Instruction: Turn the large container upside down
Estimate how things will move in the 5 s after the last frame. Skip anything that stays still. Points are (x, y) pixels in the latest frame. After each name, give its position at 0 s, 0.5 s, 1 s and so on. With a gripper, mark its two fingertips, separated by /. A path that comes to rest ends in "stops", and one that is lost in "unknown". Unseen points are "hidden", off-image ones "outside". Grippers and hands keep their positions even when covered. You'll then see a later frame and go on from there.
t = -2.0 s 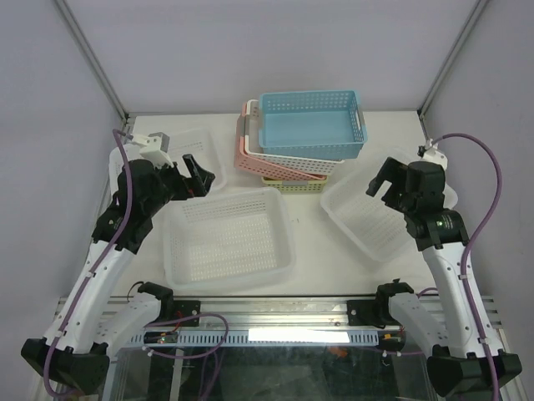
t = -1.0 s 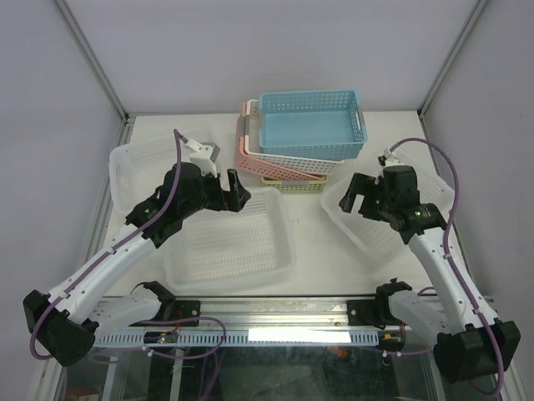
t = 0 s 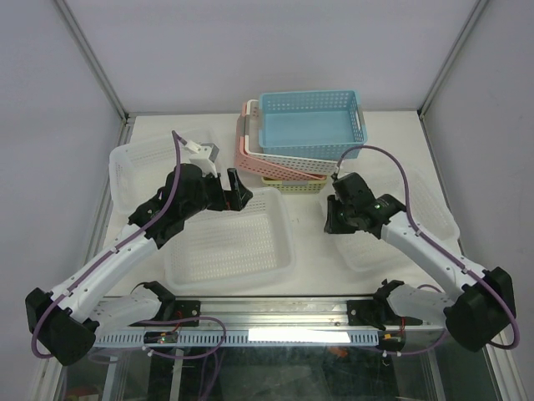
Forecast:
large white perforated container: (388, 218) (374, 214) (355, 211) (383, 214) (358, 211) (320, 212) (317, 213) (314, 217) (298, 229) (287, 246) (285, 251)
wide translucent white basket: (229, 239) (229, 239) (229, 239) (229, 239) (227, 239) (227, 239) (222, 239) (211, 238) (174, 234) (162, 232) (162, 232)
translucent white basket: (167, 170) (167, 170) (167, 170) (167, 170) (167, 170) (167, 170) (166, 169) (165, 167) (161, 158) stops
robot's left gripper: (224, 191)/(251, 193) (230, 192)/(256, 195) (286, 208)/(310, 215) (303, 207)/(328, 211) (262, 211)/(289, 213) (229, 191)/(258, 189) (225, 179)/(254, 179) (251, 189)/(278, 192) (269, 196)/(294, 201) (274, 204)/(300, 209) (248, 222)/(276, 224)
robot's right gripper: (327, 229)/(332, 229) (327, 203)/(331, 204) (359, 186)/(363, 188) (393, 188)/(397, 189) (370, 187)/(374, 188) (321, 180)/(323, 182) (312, 171)/(313, 173) (344, 177)/(342, 180) (351, 192)/(353, 200) (364, 194)/(385, 212) (324, 229)/(347, 236)

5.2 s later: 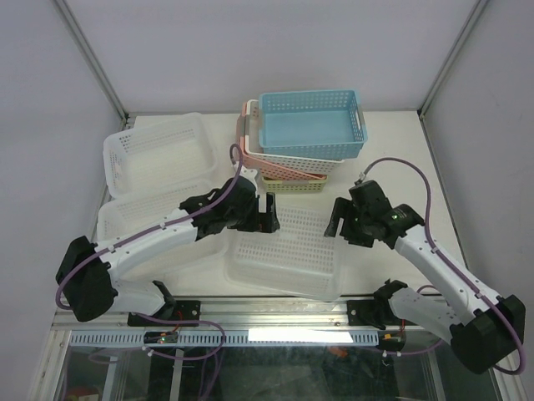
large white perforated container: (285, 251) (313, 245) (343, 237) (350, 232) (370, 215) (368, 211) (370, 198) (394, 162) (401, 152) stops
robot's left gripper: (251, 224)/(278, 226) (305, 228)/(329, 234) (293, 214)/(318, 221) (299, 225)/(322, 233) (334, 232)/(355, 243) (300, 207)/(324, 217) (274, 197)/(301, 203) (259, 194)/(287, 198) (250, 193)/(279, 197) (255, 185)/(285, 188) (247, 182)/(278, 185)
robot's right gripper: (327, 233)/(349, 240) (368, 197)/(391, 211) (390, 205)/(410, 222) (383, 229)/(392, 237) (403, 177)/(416, 192) (374, 206)/(385, 216) (367, 198)/(377, 207) (398, 160)/(408, 169) (405, 145)/(414, 155) (392, 144)/(402, 156) (366, 141)/(370, 144)

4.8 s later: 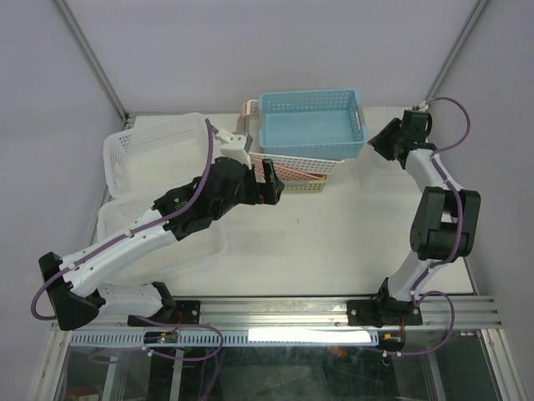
large white perforated container: (396, 150) (400, 150) (405, 150) stops
blue basket: (311, 125) (311, 125) (311, 125) (311, 125) (311, 125) (311, 125) (311, 125) (337, 100) (333, 139) (317, 205) (306, 227)
robot's left gripper: (251, 182)/(282, 184) (245, 188)/(275, 190) (245, 196)/(275, 200) (245, 196)/(275, 201) (246, 179)/(277, 185) (236, 160)/(270, 167) (226, 170)/(260, 175) (228, 171)/(261, 176) (216, 157)/(248, 162) (215, 160)/(247, 161) (225, 170)/(255, 165)
robot's right gripper: (370, 141)/(376, 147) (364, 141)/(364, 141) (373, 141)/(373, 141) (377, 136)/(377, 136) (400, 133)/(410, 142) (366, 113)/(388, 124) (348, 127)/(361, 131) (373, 116)/(376, 117) (383, 152)/(385, 153) (364, 226)/(367, 227) (339, 233)/(353, 236)

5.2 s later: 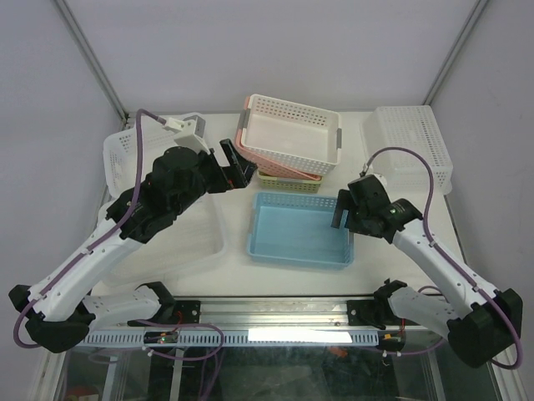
blue basket: (301, 231) (301, 231) (301, 231) (302, 245) (291, 230) (288, 249) (305, 242) (285, 261) (285, 261) (285, 261) (313, 255)
robot's left gripper: (226, 169)/(255, 165) (196, 157)/(223, 144) (203, 165)/(228, 153) (204, 166)/(229, 154) (203, 157)/(227, 145) (205, 155)/(229, 144) (207, 162)/(231, 152) (220, 173)/(242, 164) (250, 242)/(281, 236) (241, 252)/(271, 241) (267, 244)/(298, 241)
robot's right gripper: (335, 223)/(363, 229) (293, 243)/(315, 229) (283, 274)/(298, 256) (286, 263)/(287, 263) (282, 220)/(282, 220) (286, 230)/(286, 230) (318, 218)/(319, 224) (343, 216)/(357, 228) (343, 205)/(360, 214) (339, 205)/(358, 214) (349, 205)/(369, 214)

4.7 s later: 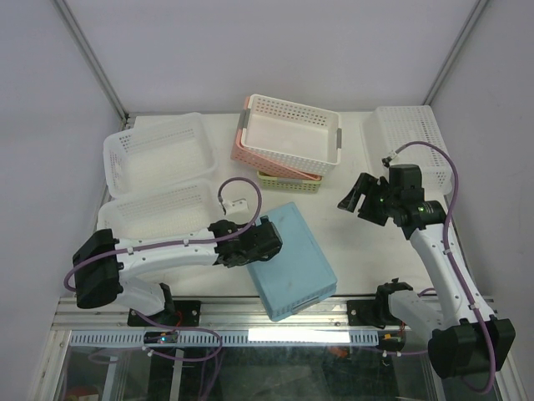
blue basket: (285, 261) (335, 251) (373, 248) (396, 245) (400, 245) (423, 243) (421, 242) (425, 243) (433, 244) stops
robot's left gripper: (241, 255)/(271, 246) (295, 239)/(325, 239) (337, 232)/(365, 236) (366, 225)/(391, 230) (350, 245)/(372, 252) (390, 245)/(407, 249) (344, 250)/(364, 257) (270, 200)/(297, 203) (267, 204)/(295, 208) (253, 186)/(282, 186) (228, 189)/(258, 183)
robot's right gripper: (339, 205)/(358, 213) (356, 207)/(376, 216) (390, 192)/(412, 209) (407, 168)/(429, 187) (400, 171)/(422, 188) (400, 170)/(422, 187) (404, 174)/(426, 185) (356, 219)/(376, 229) (382, 218)/(404, 231) (345, 184)/(364, 194) (330, 145)/(346, 153)

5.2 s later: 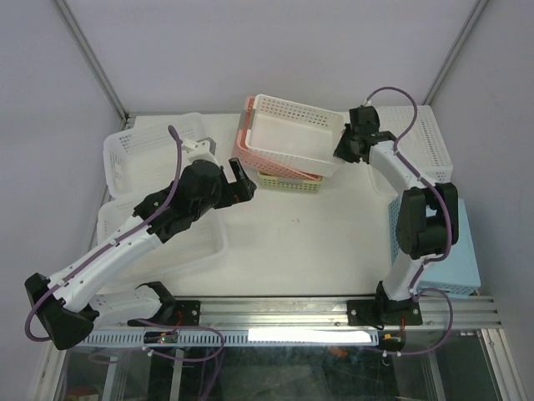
white basket with grey handles: (295, 135) (318, 101) (320, 168) (299, 221) (299, 221) (300, 224) (304, 241) (294, 239) (298, 237) (311, 234) (317, 231)
robot's left gripper: (225, 192)/(254, 185) (228, 193)/(258, 186) (206, 170)/(235, 159) (207, 175)/(237, 165) (208, 178)/(237, 169) (212, 180)/(242, 172) (213, 181)/(242, 173) (209, 174)/(238, 166) (214, 176)/(242, 168) (225, 177)/(254, 170) (233, 177)/(261, 171)
robot's right gripper: (336, 154)/(339, 155) (360, 132)/(362, 133) (355, 215)/(357, 216) (335, 220)/(360, 226) (287, 235)/(306, 226) (285, 257)/(293, 252) (286, 244)/(286, 244) (287, 215)/(287, 215) (310, 217)/(310, 217) (324, 220)/(324, 220) (333, 213)/(334, 214)

